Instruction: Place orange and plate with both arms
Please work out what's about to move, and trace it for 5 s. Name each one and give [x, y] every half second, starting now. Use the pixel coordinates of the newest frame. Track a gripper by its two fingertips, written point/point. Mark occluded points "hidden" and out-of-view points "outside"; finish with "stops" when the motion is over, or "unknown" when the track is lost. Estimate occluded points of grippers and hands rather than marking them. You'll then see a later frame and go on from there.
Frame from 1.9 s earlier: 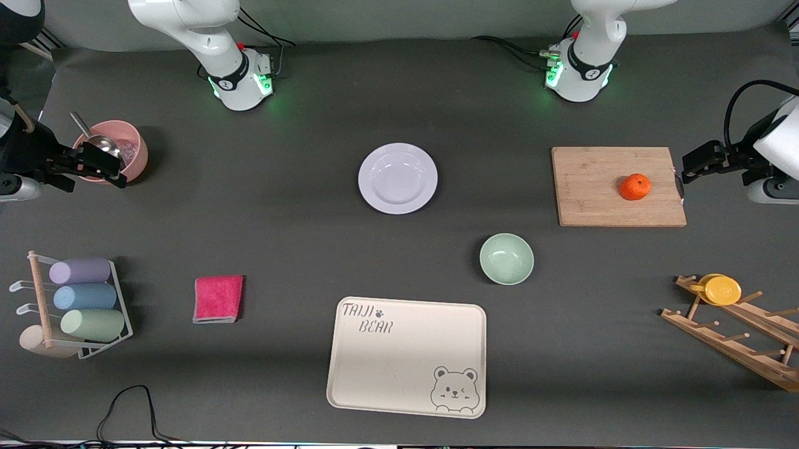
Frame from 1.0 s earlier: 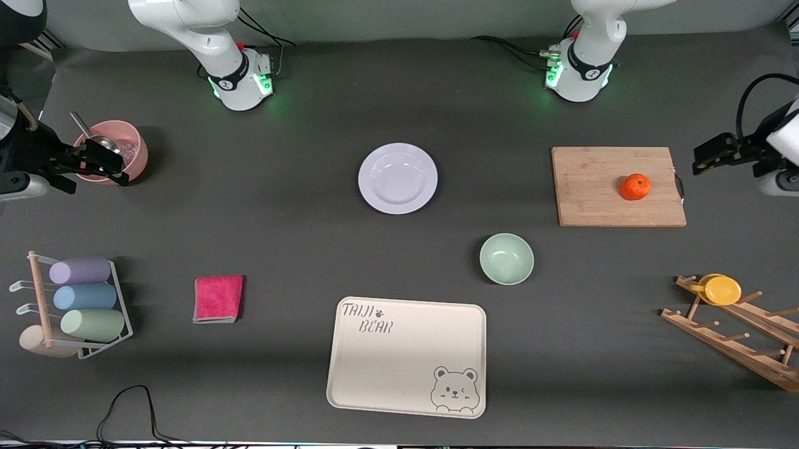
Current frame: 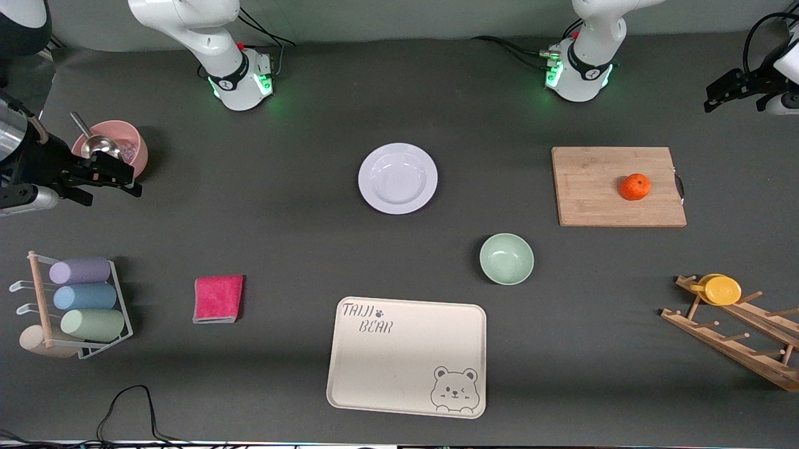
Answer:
orange: [635, 187] [635, 187] [635, 187] [635, 187] [635, 187] [634, 188] [634, 188] [673, 184] [722, 166] [603, 179] hidden
robot's left gripper: [708, 108]/[757, 107] [675, 141]/[718, 142] [640, 162]/[676, 163] [629, 178]/[663, 180] [623, 185]/[657, 188] [618, 187]/[650, 189] [621, 188]/[645, 190] [654, 184]/[681, 186] [703, 165]/[737, 167] [593, 178]/[625, 179] [453, 172]/[483, 170]
robot's right gripper: [93, 201]/[139, 193] [97, 208]/[142, 200] [122, 218]/[161, 209] [159, 238]/[187, 230] [184, 254]/[198, 253] [215, 260]/[225, 263] [258, 265]/[264, 272] [282, 253]/[286, 260] [295, 234]/[296, 233] [308, 225]/[311, 218] [316, 218]/[321, 210]

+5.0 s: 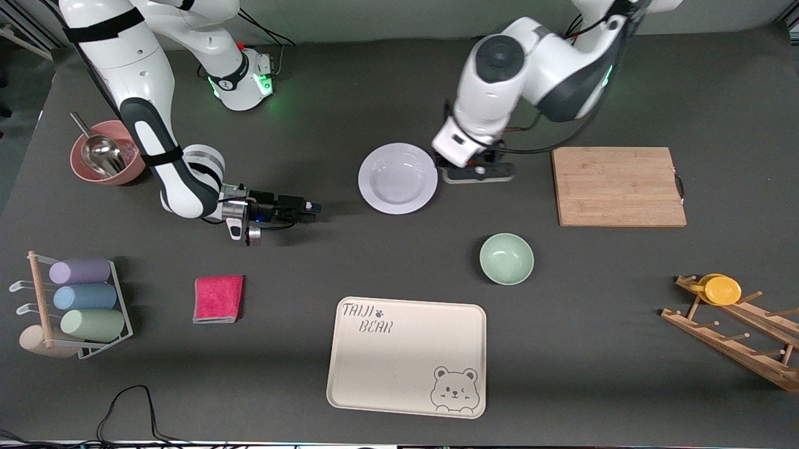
robot's left gripper: [444, 170]/[473, 168] [398, 160]/[425, 156] [396, 184]/[419, 178] [390, 184]/[411, 179] [383, 183]/[412, 176] [402, 181]/[437, 172] [508, 183]/[552, 171] [626, 204]/[673, 193] [673, 206]/[724, 200] [695, 196]/[751, 192] [687, 187]/[741, 185]
robot's right gripper: [316, 217]/[321, 208] [338, 201]/[343, 192] [338, 197]/[343, 187] [335, 194]/[341, 184] [335, 194]/[341, 185] [338, 193]/[345, 185] [352, 186]/[359, 176] [357, 191]/[365, 177] [358, 195]/[366, 180] [364, 194]/[372, 180] [372, 189]/[373, 185]

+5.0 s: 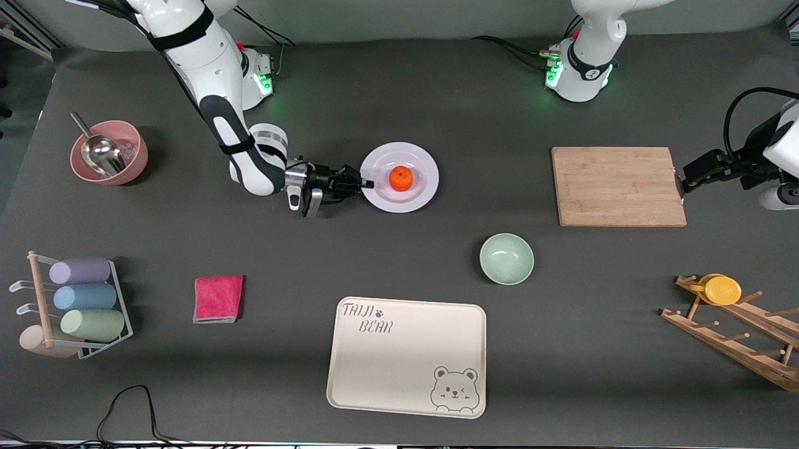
orange: [401, 178] [403, 177] [407, 173] [402, 188] [395, 228] [384, 293] [378, 348] [379, 363] [396, 362] [408, 364] [407, 362]
pale lavender plate: [399, 177] [401, 176] [406, 172] [401, 187] [394, 225] [384, 287] [380, 337] [382, 353] [399, 352] stops
robot's right gripper: [371, 189]/[374, 184] [374, 186]/[374, 185] [377, 182]/[378, 181] [372, 193]/[372, 192] [360, 231]/[360, 231] [347, 293]/[347, 293] [343, 338]/[343, 338] [347, 353]/[347, 353] [364, 352]/[365, 352] [367, 351]/[369, 352] [361, 347]/[367, 352]

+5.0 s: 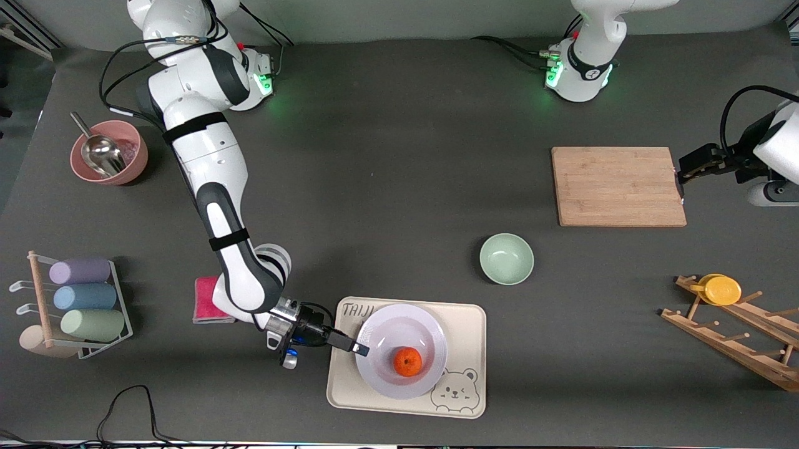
robot's right gripper: [361, 348]/[368, 352] [344, 356]/[354, 359] [306, 361]/[325, 356] [264, 334]/[290, 326] [207, 301]/[240, 296] [143, 255]/[185, 253] [116, 232]/[160, 231] [84, 220]/[131, 222] [80, 208]/[127, 208] [113, 196]/[156, 194] [115, 180]/[157, 178]

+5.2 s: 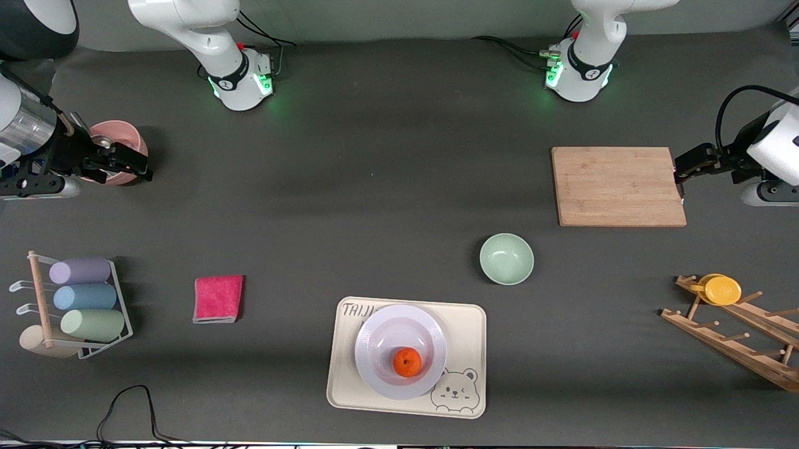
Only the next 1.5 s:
robot's right gripper: [107, 179]/[150, 177] [99, 167]/[143, 165] [85, 166]/[128, 165] [78, 165]/[122, 164]

